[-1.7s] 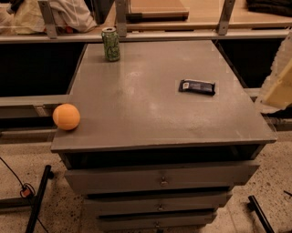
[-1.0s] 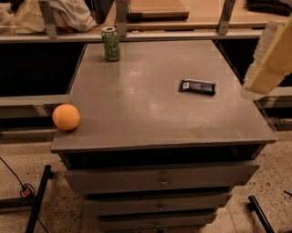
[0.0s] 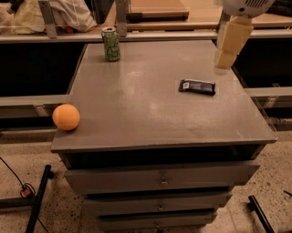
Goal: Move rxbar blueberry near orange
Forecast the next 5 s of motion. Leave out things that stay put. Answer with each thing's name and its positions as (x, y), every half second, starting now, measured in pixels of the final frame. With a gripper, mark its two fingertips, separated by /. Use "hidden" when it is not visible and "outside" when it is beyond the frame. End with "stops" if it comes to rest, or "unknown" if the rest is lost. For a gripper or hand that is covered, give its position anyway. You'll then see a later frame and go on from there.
robot gripper with yellow fingers: (220, 73)/(219, 58) (216, 77)/(215, 61) (212, 81)/(212, 65) (209, 86)/(209, 68) (208, 91)/(209, 74) (208, 95)/(209, 78) (208, 98)/(209, 81) (208, 101)/(209, 82) (208, 101)/(208, 83) (206, 101)/(207, 84) (206, 99)/(206, 85)

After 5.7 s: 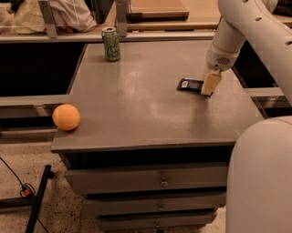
dark blue rxbar snack bar: (195, 86) (196, 82) (189, 73) (175, 65) (156, 69) (138, 79) (122, 87) (115, 91) (109, 95) (106, 101) (104, 104)
robot gripper with yellow fingers: (206, 94)/(206, 86) (206, 90)/(206, 82) (200, 82)/(199, 73) (188, 74)/(186, 64) (171, 77)/(167, 67) (153, 86)/(150, 76) (138, 93)/(134, 83) (130, 97)/(126, 87) (124, 100)/(120, 90) (121, 106)/(117, 95) (118, 109)/(115, 98)

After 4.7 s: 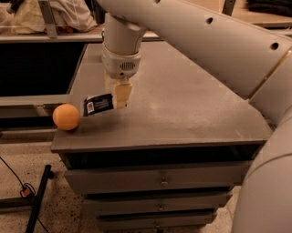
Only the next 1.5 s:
dark blue rxbar snack bar: (105, 103) (104, 105) (103, 106) (104, 110)
robot gripper with yellow fingers: (120, 107)/(116, 97) (118, 109)/(115, 99) (117, 111)/(114, 100) (116, 112)/(111, 97)

